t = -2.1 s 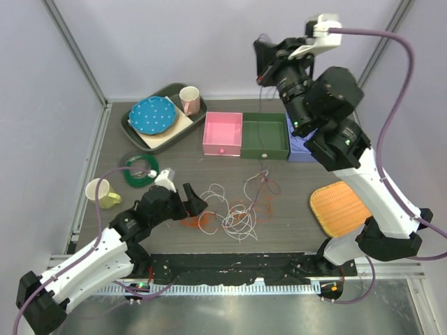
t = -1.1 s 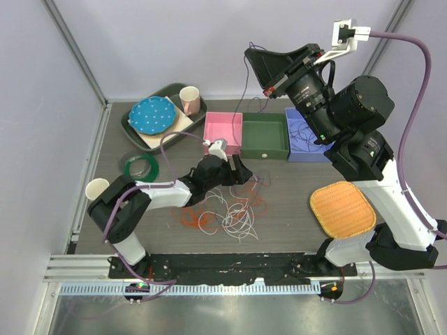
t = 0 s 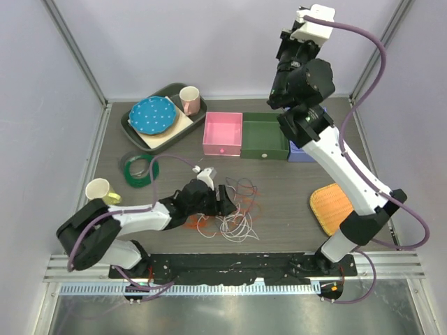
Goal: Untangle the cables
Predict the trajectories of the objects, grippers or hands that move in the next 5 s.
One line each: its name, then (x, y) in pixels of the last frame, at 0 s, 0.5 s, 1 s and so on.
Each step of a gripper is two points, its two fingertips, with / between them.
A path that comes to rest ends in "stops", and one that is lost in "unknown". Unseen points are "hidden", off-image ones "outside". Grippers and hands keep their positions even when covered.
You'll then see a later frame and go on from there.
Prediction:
purple cable: hidden (323, 94) (317, 108) (308, 125) (306, 130) (304, 123) (305, 123) (307, 120) (306, 122) (305, 127) (303, 130)
robot's left gripper: (221, 207)/(236, 207) (192, 189)/(213, 188) (173, 198)/(197, 193) stops
robot's right gripper: (304, 23)/(305, 23) (336, 21)/(336, 22) (334, 49)/(335, 49) (323, 76)/(323, 76) (317, 94)/(317, 94) (324, 66)/(324, 66) (314, 69)/(314, 69) (327, 54)/(327, 54) (333, 56)/(334, 56) (317, 77)/(317, 77) (317, 95)/(318, 95)

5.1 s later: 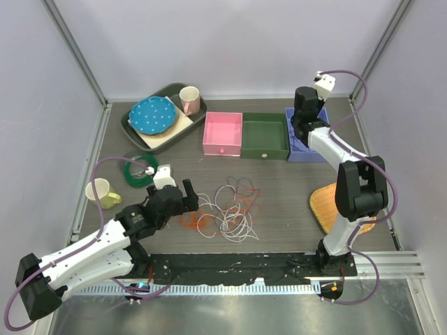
purple cable: (239, 194) (239, 194) (239, 194) (239, 194) (239, 194) (239, 194) (239, 193) (238, 189) (232, 180) (223, 171) (214, 159)
robot's left gripper: (173, 200)/(197, 196) (172, 200)/(196, 196) (170, 200)/(194, 195) (171, 200)/(195, 196) (186, 205)/(209, 203) (212, 182)/(235, 186) (219, 179)/(240, 186) (232, 179)/(233, 179) (226, 160)/(226, 160) (212, 147)/(213, 147) (199, 116)/(200, 116)
robot's right gripper: (313, 102)/(314, 102) (320, 120)/(320, 120) (312, 116)/(320, 121) (295, 100)/(317, 108) (248, 155)/(269, 153) (259, 176)/(277, 179) (261, 177)/(279, 180) (261, 178)/(279, 181) (248, 191)/(265, 190) (238, 190)/(253, 181) (216, 196)/(230, 183)

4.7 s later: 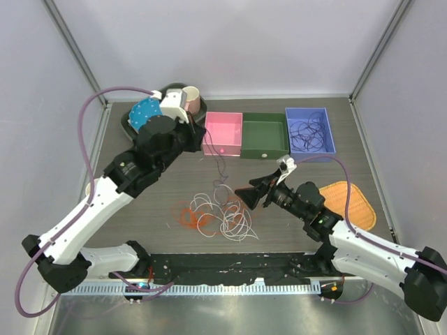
purple cable: (219, 167) (214, 157) (216, 154) (217, 155) (225, 149) (252, 111) (266, 92) (281, 83) (317, 70) (319, 68) (312, 77)
white cable: (221, 211) (221, 211) (221, 211) (221, 211) (223, 209) (226, 206) (228, 205) (229, 204) (225, 207) (221, 211) (219, 213)
white cable: (230, 225) (230, 225) (230, 225) (230, 225) (230, 225) (230, 225) (230, 225) (227, 225) (220, 223) stops
orange cable: (237, 207) (239, 208) (240, 208) (240, 207) (241, 204) (247, 204) (249, 205) (246, 207) (234, 207) (228, 206) (226, 206)
robot's left gripper: (204, 129)/(205, 129) (199, 116)/(200, 116) (201, 118)/(202, 118) (205, 122)/(206, 122) (191, 130)/(217, 134) (219, 178)/(236, 190) (235, 183)/(251, 196) (248, 200)/(249, 200) (222, 199)/(223, 199) (211, 199)/(229, 201) (201, 180)/(224, 182)
robot's right gripper: (236, 191)/(249, 181) (212, 188)/(226, 170) (210, 179)/(225, 160) (212, 179)/(228, 159) (213, 164)/(213, 164) (244, 111)/(244, 110) (253, 88)/(254, 87) (270, 75)/(270, 75) (338, 49)/(339, 49) (349, 36)/(350, 36) (327, 52)/(327, 52)

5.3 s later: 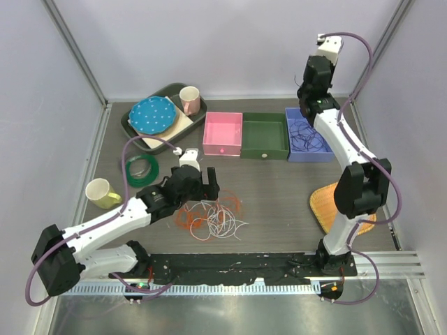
purple cable: (310, 89) (306, 117) (305, 132) (305, 136) (306, 136) (307, 135) (307, 135) (307, 135) (307, 135) hidden hidden
white cable: (219, 213) (219, 213) (219, 213) (219, 213) (219, 213) (219, 213) (218, 212) (216, 209) (212, 197) (212, 178) (213, 161)
white cable: (217, 223) (217, 223) (217, 223) (217, 223) (217, 223) (217, 223) (217, 223) (217, 223) (214, 217) (212, 210) (212, 206)
orange cable: (226, 206) (226, 206) (226, 206) (226, 206) (226, 206) (226, 206) (226, 206) (226, 206) (224, 198) (222, 193) (221, 190)
robot's left gripper: (194, 186)/(218, 187) (192, 189)/(217, 190) (191, 191)/(216, 192) (191, 192)/(215, 193) (191, 193)/(215, 193) (183, 204)/(207, 201) (187, 222)/(208, 219) (176, 222)/(198, 216) (182, 210)/(202, 205) (205, 177)/(225, 176) (211, 167)/(227, 168)
robot's right gripper: (327, 66)/(328, 67) (316, 104)/(317, 104) (314, 132)/(314, 133) (303, 137)/(308, 140) (306, 119)/(323, 128) (254, 152)/(277, 150) (224, 204)/(241, 194) (210, 196)/(213, 195) (196, 163)/(196, 163) (208, 97)/(208, 97) (208, 91)/(209, 91)

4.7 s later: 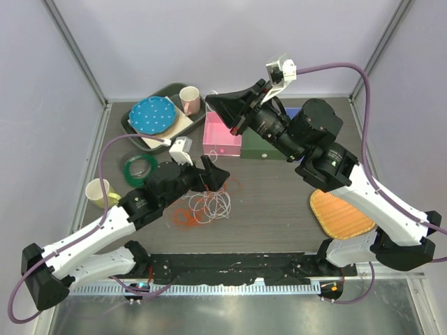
white cable: (212, 167) (213, 155) (207, 143) (198, 146) (193, 149) hidden (150, 198) (223, 167) (251, 154) (255, 144) (252, 138)
white cable: (212, 207) (212, 205) (210, 202) (200, 198) (207, 188) (252, 186) (279, 189) stops
orange cable: (188, 218) (187, 218) (187, 217) (185, 218) (185, 217) (221, 197) (251, 181) stops
orange cable: (221, 191) (220, 189) (217, 184) (205, 183) (210, 179) (253, 178) (281, 182) stops
robot's left gripper: (208, 171)/(229, 172) (220, 167)/(223, 167) (205, 140)/(206, 140) (196, 111)/(197, 111) (198, 116)/(199, 116) (142, 128)/(143, 128) (122, 126)/(123, 126) (213, 126)/(213, 126) (256, 106)/(256, 107) (278, 77)/(279, 78) (271, 107)/(272, 108)
robot's right gripper: (208, 97)/(208, 96) (219, 84)/(219, 84) (242, 129)/(259, 123) (214, 198)/(228, 182) (202, 183)/(202, 182) (279, 176)/(279, 176) (287, 185)/(288, 185) (260, 182)/(276, 183) (281, 177)/(299, 183) (285, 177)/(304, 183) (289, 175)/(309, 183)

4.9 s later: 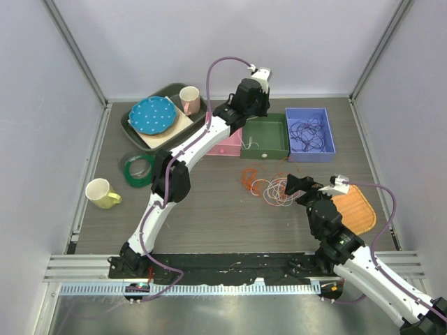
white cable: (251, 138) (258, 136) (266, 136) (263, 135) (261, 134) stops
white cable: (277, 191) (277, 191) (277, 191) (277, 191) (270, 191) (260, 191) (247, 187) (238, 185) (240, 186) (241, 186) (238, 181)
orange cable: (251, 181) (251, 181) (251, 181) (251, 181) (248, 182) (244, 183) (237, 202) (234, 218) (239, 219) stops
orange cable: (281, 183) (281, 183) (281, 183) (281, 183) (273, 186) (261, 191) (248, 190) (240, 190) (243, 191) (243, 191) (246, 189)
robot's left gripper: (270, 106)/(271, 106) (286, 111)/(287, 112) (295, 117)/(295, 117) (270, 114)/(289, 120) (229, 133)/(253, 140) (191, 180)/(214, 184) (208, 189)/(226, 199) (215, 192)/(230, 204) (222, 182)/(234, 198) (229, 183)/(237, 195) (231, 180)/(232, 180)
robot's right gripper: (289, 176)/(309, 183) (292, 176)/(312, 184) (294, 175)/(314, 184) (290, 178)/(311, 185) (270, 188)/(291, 190) (251, 187)/(252, 187) (230, 184)/(231, 184) (232, 169)/(233, 168) (230, 173)/(231, 172) (230, 174)/(230, 174) (240, 165)/(241, 165)

